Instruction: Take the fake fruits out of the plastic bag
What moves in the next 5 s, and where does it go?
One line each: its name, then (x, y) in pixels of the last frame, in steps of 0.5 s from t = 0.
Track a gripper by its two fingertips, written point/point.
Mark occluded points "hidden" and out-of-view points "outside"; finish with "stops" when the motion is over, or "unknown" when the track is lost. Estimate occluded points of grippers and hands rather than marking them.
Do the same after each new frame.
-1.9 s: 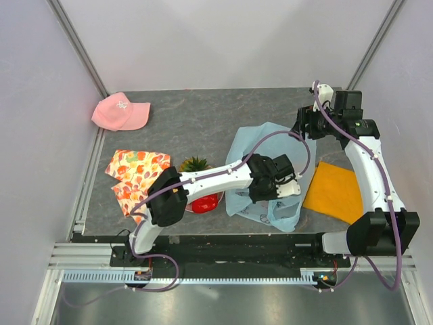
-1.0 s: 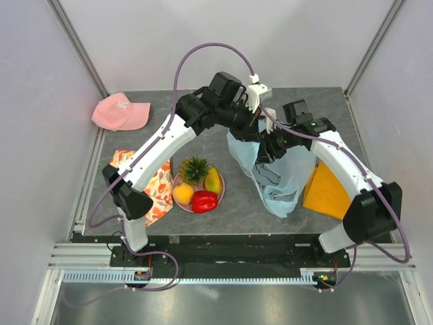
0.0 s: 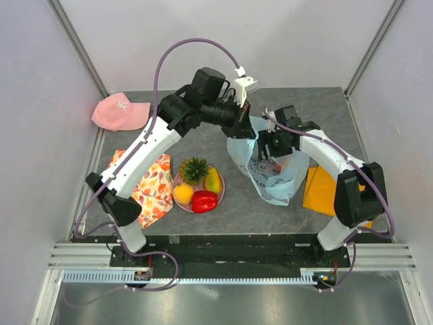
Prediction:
light blue plastic bag: (269, 160) (268, 158) (268, 161) (268, 161) (261, 155) (256, 153) (257, 156) (261, 162) (268, 160) (265, 162) (263, 171)
fake peach: (282, 164) (284, 160) hidden hidden (273, 153) (274, 149) (278, 155) (284, 167) (287, 158) (286, 146) (265, 146)
robot's left gripper: (256, 136)/(256, 136) (253, 149)/(253, 149) (257, 142)/(257, 142) (259, 140)/(259, 140) (260, 140)/(260, 140) (263, 151)/(263, 151) (263, 151)/(263, 151) (263, 151)/(263, 151) (263, 149)/(263, 149) (254, 121)/(263, 131) (204, 88)/(220, 102)
robot's right gripper: (259, 160)/(273, 156) (271, 154)/(288, 148) (253, 164)/(260, 160) (249, 175)/(250, 174) (258, 152)/(269, 150) (263, 145)/(279, 141) (268, 149)/(282, 144) (277, 163)/(289, 157) (276, 154)/(287, 148) (276, 139)/(288, 131) (253, 147)/(261, 133)

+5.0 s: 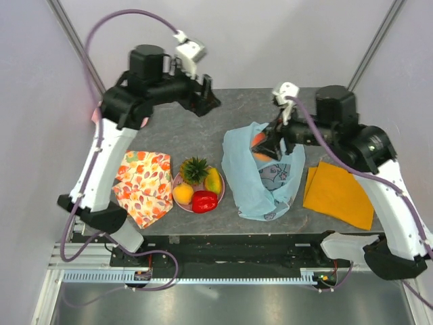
robot's left gripper: (203, 88)/(220, 102) (137, 102)/(159, 112) (137, 118)/(157, 128) (140, 119)/(159, 127) (143, 119)/(160, 125) (146, 119)/(162, 125) (149, 120)/(163, 126) (150, 119)/(164, 126) stops
robot's right gripper: (253, 147)/(260, 133) (214, 218)/(209, 201) (203, 213)/(195, 199) (200, 206)/(192, 193) (198, 201)/(191, 188) (197, 200)/(189, 187) (197, 201)/(188, 185) (197, 201)/(188, 184) (196, 202)/(186, 184) (199, 202)/(189, 184) (198, 198)/(188, 181)

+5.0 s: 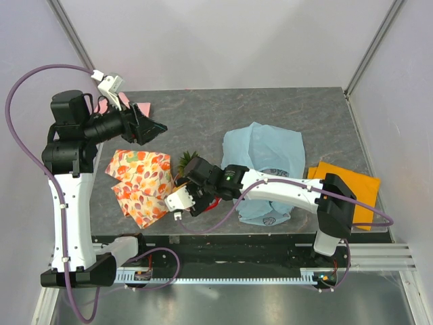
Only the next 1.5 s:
robot's left gripper: (153, 120)/(166, 126) (153, 120)/(166, 126) (154, 119)/(166, 125) (143, 113)/(162, 119)
robot's right gripper: (198, 198)/(188, 181) (200, 201)/(189, 180) (199, 201)/(187, 180) (187, 179)/(184, 149)

